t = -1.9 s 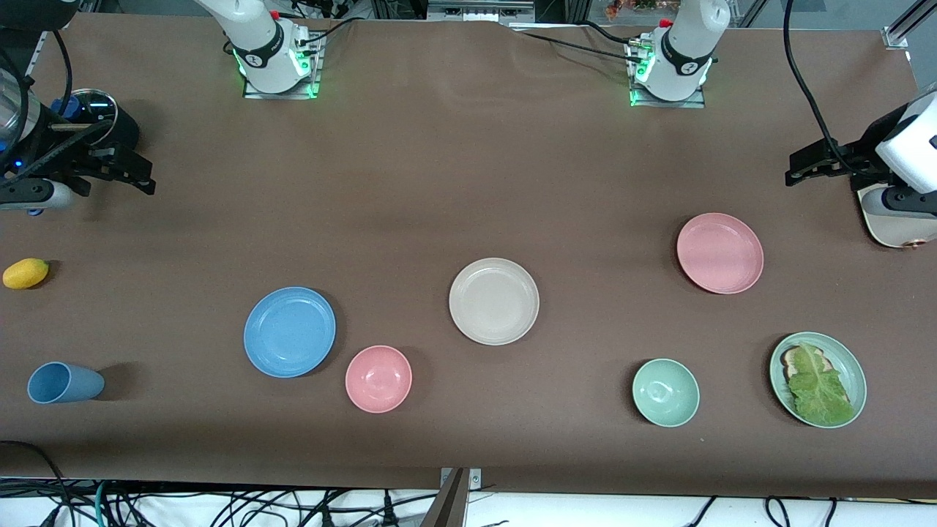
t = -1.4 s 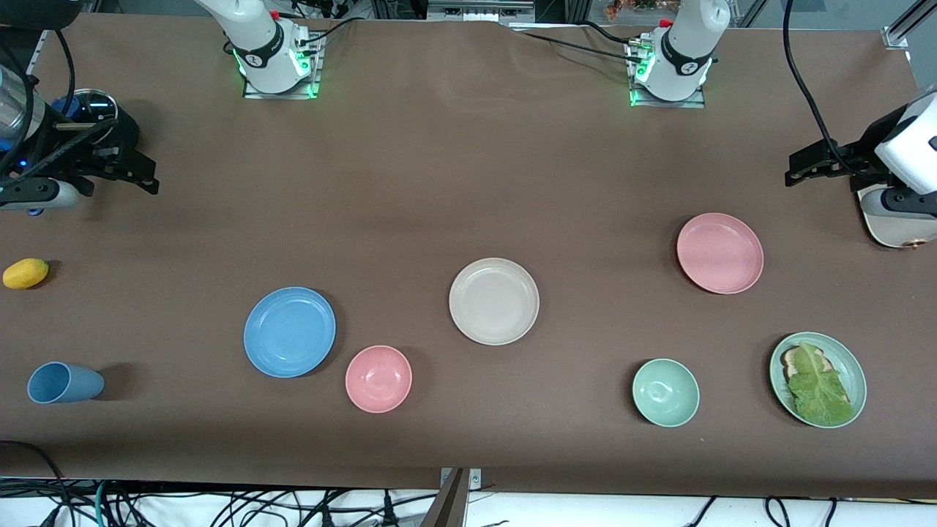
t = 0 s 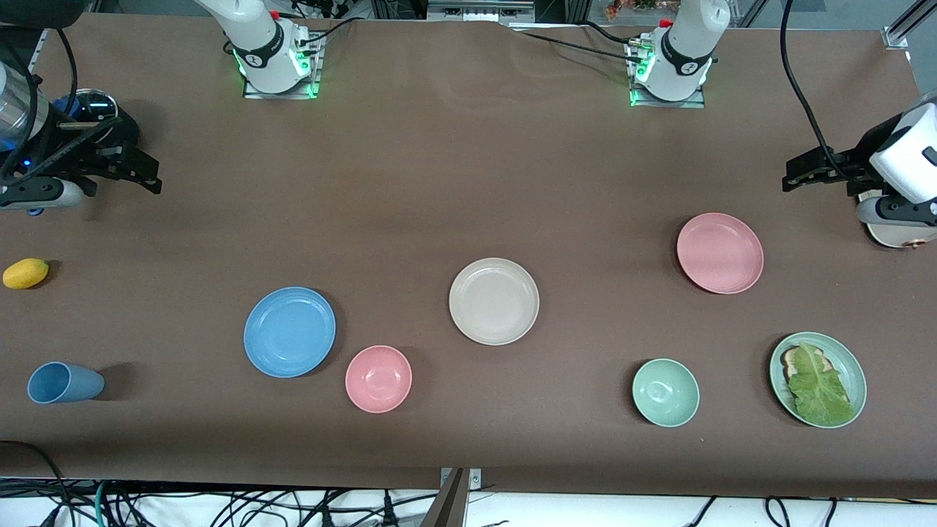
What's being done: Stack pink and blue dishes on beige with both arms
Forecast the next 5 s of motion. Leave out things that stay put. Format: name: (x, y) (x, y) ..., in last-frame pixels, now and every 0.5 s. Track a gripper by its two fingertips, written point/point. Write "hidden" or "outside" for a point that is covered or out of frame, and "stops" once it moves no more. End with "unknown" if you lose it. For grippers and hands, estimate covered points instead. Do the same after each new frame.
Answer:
robot's left gripper: (786, 185)/(846, 189) (761, 212)/(816, 215) (727, 237)/(777, 240) (730, 243)/(774, 247) (755, 250)/(793, 258) (762, 252)/(795, 260) (760, 257)/(792, 262) (754, 255)/(784, 259) (745, 259)/(774, 263) (748, 262)/(757, 263) (753, 263)/(754, 264)
robot's right gripper: (97, 191)/(156, 189) (95, 191)/(154, 189) (94, 191)/(153, 190) (94, 191)/(153, 190) (95, 192)/(153, 190) (95, 192)/(153, 190) (95, 192)/(153, 190) (94, 192)/(153, 190) (94, 192)/(153, 190) (94, 193)/(153, 191) (113, 211)/(169, 209)

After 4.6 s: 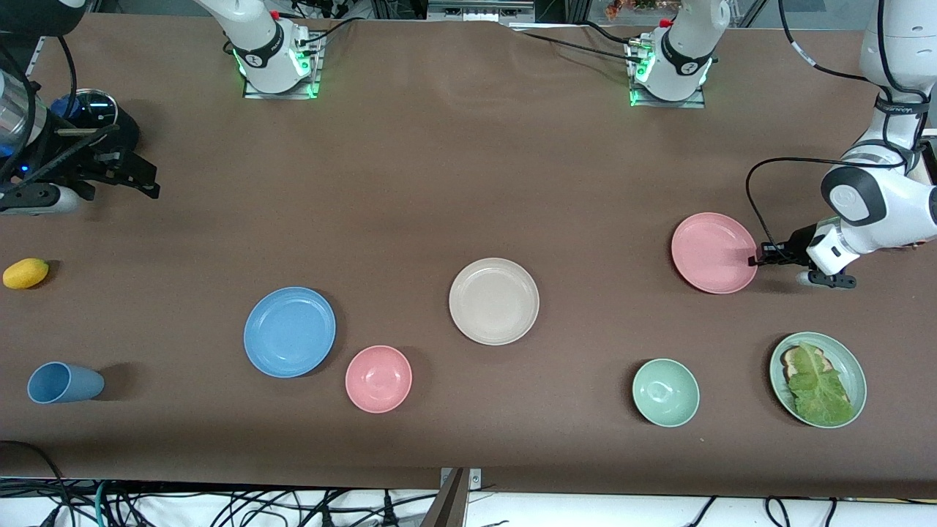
pink plate: (714, 253) (714, 256) (723, 259) (646, 276) (570, 287) (512, 292) (504, 295) (496, 298) stops
robot's left gripper: (750, 262)/(754, 263) (753, 264)/(755, 264) (765, 269)/(767, 269) (687, 280)/(689, 281) (610, 287)/(612, 287) (554, 286)/(556, 286) (538, 287)/(540, 287) (535, 290)/(537, 289) (527, 294)/(546, 291) (525, 288)/(562, 283) (580, 276)/(624, 274)
robot's right gripper: (96, 195)/(155, 194) (126, 224)/(181, 222) (165, 271)/(215, 269) (202, 316)/(247, 313) (219, 326)/(260, 323) (228, 331)/(266, 329) (239, 331)/(271, 330) (244, 330)/(270, 329) (254, 329)/(263, 328) (257, 331)/(260, 331) (253, 324)/(255, 324)

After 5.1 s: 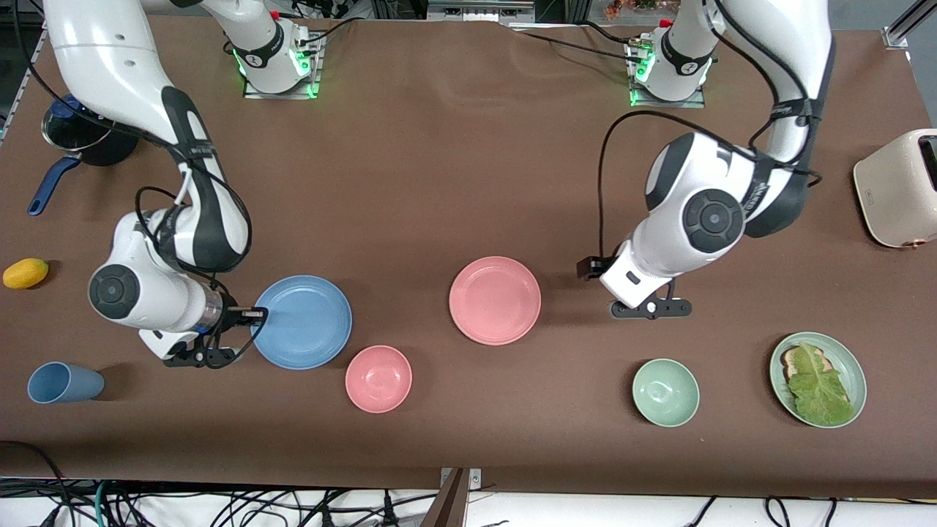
blue plate: (302, 322) (307, 298) (343, 280) (435, 264) (490, 275) (500, 282) (492, 301) stops
robot's left gripper: (587, 275)/(632, 274) (677, 280)/(723, 289) (731, 263)/(779, 274) (760, 239)/(814, 251) (794, 220)/(856, 232) (798, 218)/(859, 229) (802, 202)/(864, 208) (803, 181)/(865, 183) (798, 176)/(859, 176) (795, 176)/(855, 177) (791, 182)/(850, 182)
robot's right gripper: (253, 321)/(255, 321) (245, 297)/(248, 296) (289, 283)/(291, 282) (384, 259)/(387, 259) (446, 263)/(448, 264) (457, 272)/(459, 272) (446, 292)/(448, 292) (444, 294)/(452, 296) (413, 301)/(440, 307) (280, 294)/(327, 303) (162, 227)/(217, 230)

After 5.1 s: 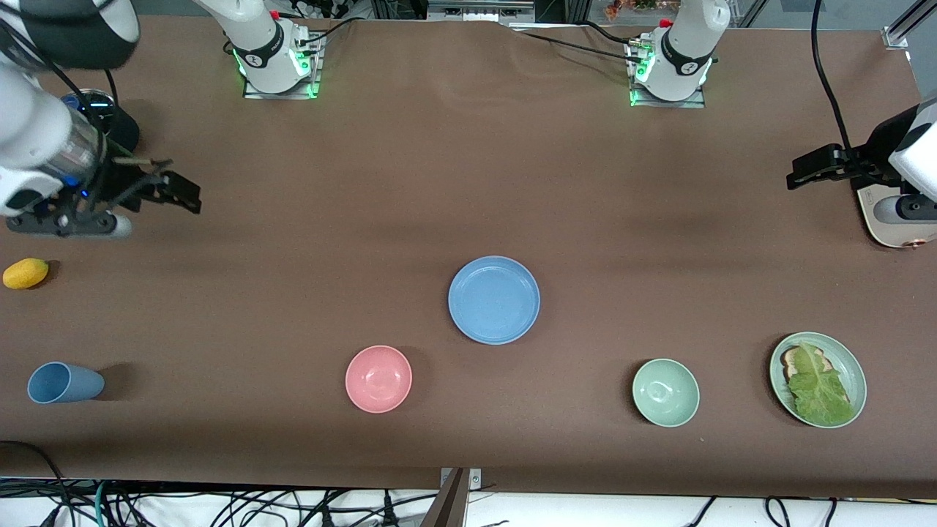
robot's right gripper: (141, 206)/(196, 208) (135, 177)/(190, 177) (131, 178)/(187, 178) (122, 182)/(179, 182) stops

